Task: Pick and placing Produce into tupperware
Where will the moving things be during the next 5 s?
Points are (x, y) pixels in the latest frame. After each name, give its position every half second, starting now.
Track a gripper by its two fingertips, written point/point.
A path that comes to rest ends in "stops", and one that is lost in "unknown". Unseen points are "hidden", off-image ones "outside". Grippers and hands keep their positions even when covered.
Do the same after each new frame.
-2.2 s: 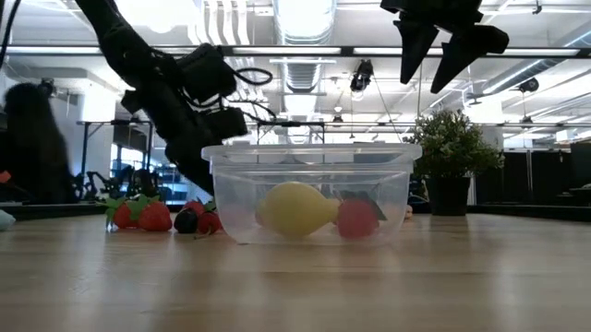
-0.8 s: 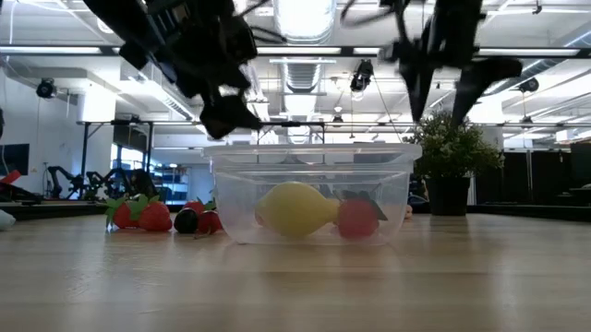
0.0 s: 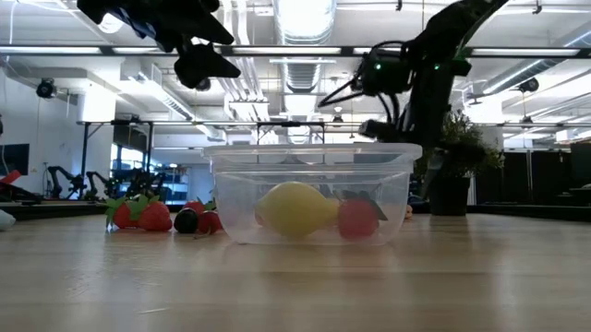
red strawberry: (125, 215) (125, 215) (125, 215) (125, 215) (125, 215) (125, 215) (125, 215) (125, 215) (125, 215) (125, 215) (129, 203)
robot's left gripper: (238, 72)/(232, 43) (238, 74)/(232, 45) (238, 74)/(232, 46) (233, 83)/(227, 57) (221, 58)/(214, 27) (207, 48)/(198, 14) (211, 77)/(202, 50) (160, 175)/(131, 168) (156, 190)/(126, 193) (142, 218)/(109, 223) (142, 222)/(127, 224)
robot's right gripper: (388, 192)/(420, 200) (379, 215)/(407, 218) (383, 215)/(399, 217) (365, 179)/(379, 183) (341, 103)/(356, 116) (354, 118)/(386, 131) (380, 122)/(408, 126) (382, 81)/(409, 90) (387, 87)/(413, 95) (388, 90)/(413, 96) (390, 92)/(414, 99)

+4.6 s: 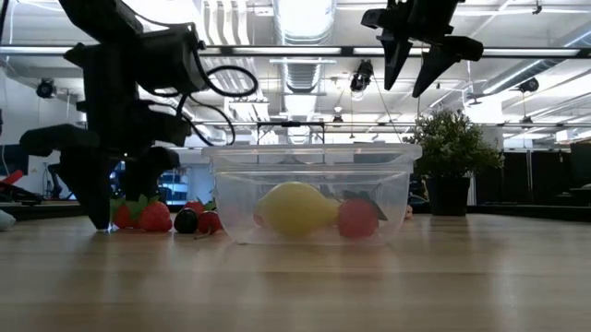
red strawberry: (125, 215) (130, 200) (153, 171) (233, 109) (259, 127) (261, 160) (263, 192) (264, 218) stops
robot's left gripper: (138, 224)/(107, 230) (142, 222)/(129, 224) (168, 165)/(157, 165) (240, 131)/(226, 126) (276, 137)/(262, 131) (301, 156)/(285, 142) (267, 118)/(247, 96) (218, 86)/(202, 64) (201, 86)/(186, 66) (200, 93)/(186, 74) (201, 95)/(189, 78)
robot's right gripper: (388, 90)/(413, 97) (390, 93)/(415, 99) (390, 93)/(415, 100) (392, 85)/(417, 93) (395, 76)/(421, 85) (403, 84)/(433, 92) (400, 135)/(434, 137) (390, 193)/(420, 191) (388, 203)/(413, 201) (388, 211)/(413, 209) (395, 216)/(418, 214)

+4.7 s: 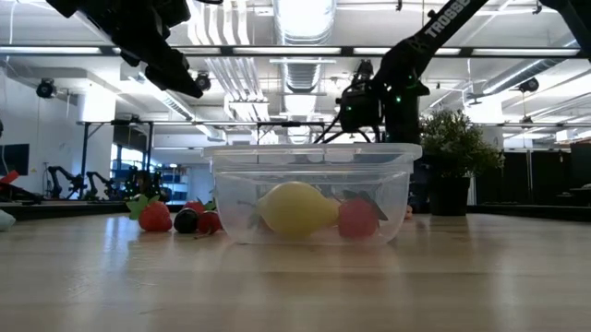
red strawberry: (152, 215) (152, 215) (152, 215) (152, 215) (152, 215) (152, 215) (152, 215) (152, 215) (153, 215) (156, 214) (180, 177)
robot's left gripper: (201, 94)/(188, 76) (201, 95)/(189, 78) (202, 95)/(190, 79) (202, 95)/(190, 80) (202, 95)/(190, 79) (168, 135)/(146, 121) (179, 162)/(151, 145) (176, 207)/(151, 201) (170, 224)/(141, 226) (171, 227)/(148, 233) (189, 184)/(181, 186)
robot's right gripper: (392, 213)/(416, 211) (394, 216)/(413, 215) (397, 216)/(408, 215) (357, 148)/(367, 152) (343, 125)/(359, 136) (319, 102)/(344, 117) (339, 61)/(357, 73) (346, 61)/(363, 70) (345, 72)/(361, 79) stops

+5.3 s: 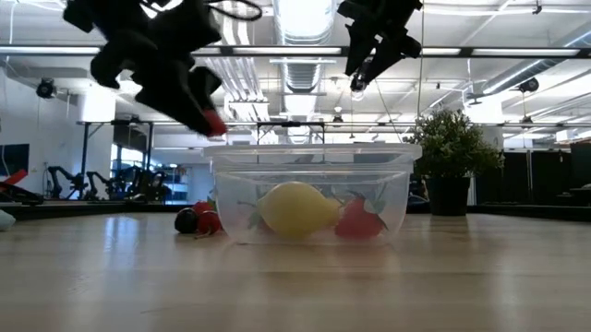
red strawberry: (211, 123) (262, 132) (264, 216) stops
robot's left gripper: (225, 132)/(215, 132) (276, 142)/(259, 145) (251, 145)/(228, 150) (202, 158)/(188, 152) (200, 163)/(186, 154) (196, 164)/(184, 153) (188, 170)/(175, 162) (181, 168)/(171, 160) (182, 168)/(172, 161) stops
robot's right gripper: (349, 75)/(365, 82) (358, 79)/(375, 86) (359, 79)/(376, 86) (370, 95)/(384, 100) (376, 145)/(378, 145) (368, 191)/(363, 187) (352, 208)/(345, 201) (340, 204)/(332, 196) (336, 202)/(326, 195) (333, 204)/(320, 197) (335, 213)/(323, 205)

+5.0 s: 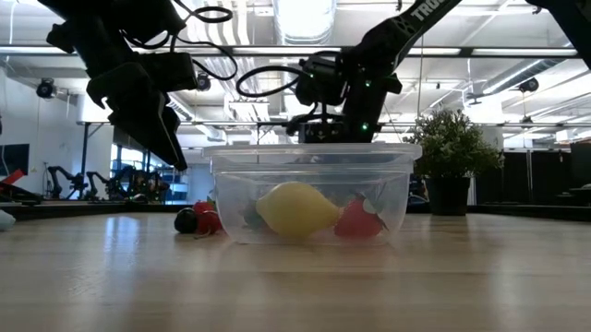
red strawberry: (204, 212) (204, 212) (204, 212) (204, 212) (204, 212) (204, 212) (204, 212) (210, 212) (210, 212) (211, 212) (216, 207)
orange wedge: hidden hidden hidden (324, 179) (327, 132) (339, 192) (330, 201) stops
dark cherry: (187, 221) (187, 221) (187, 221) (187, 221) (187, 221) (187, 221) (187, 221) (187, 221) (187, 221) (174, 219) (174, 219)
robot's left gripper: (184, 167)/(176, 162) (185, 167)/(176, 162) (185, 167)/(177, 162) (185, 166)/(178, 162) (189, 164)/(182, 160) (196, 159)/(187, 156) (200, 160)/(191, 154) (214, 202)/(202, 204) (215, 203)/(206, 197) (211, 224)/(207, 223) (215, 215)/(213, 214)
robot's right gripper: (335, 213)/(323, 205) (336, 217)/(327, 209) (336, 217)/(330, 211) (322, 161)/(321, 161) (339, 119)/(332, 126) (346, 118)/(335, 130) (330, 116)/(332, 121) (327, 119)/(335, 123) (339, 132)/(345, 135) stops

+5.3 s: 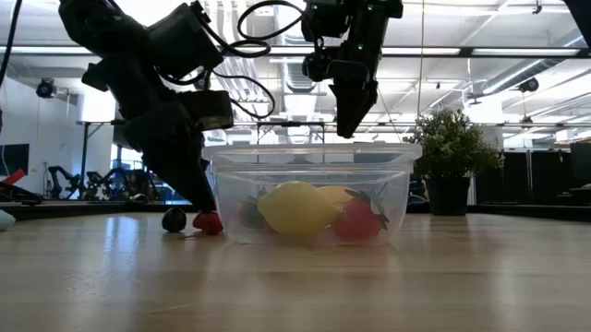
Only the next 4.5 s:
red strawberry: (219, 204) (235, 103) (300, 125) (331, 198) stops
robot's left gripper: (214, 214)/(213, 213) (240, 102)/(234, 96) (281, 86)/(266, 66) (255, 104)/(242, 81) (218, 140)/(206, 122) (185, 149)/(174, 142) (165, 162)/(155, 164) stops
robot's right gripper: (341, 135)/(346, 137) (349, 124)/(353, 127) (360, 127)/(366, 129) (363, 116)/(369, 119) (353, 126)/(360, 128) (340, 170)/(341, 171) (332, 183)/(336, 184) (329, 198)/(334, 198) (335, 214)/(339, 212) (329, 215)/(333, 212)

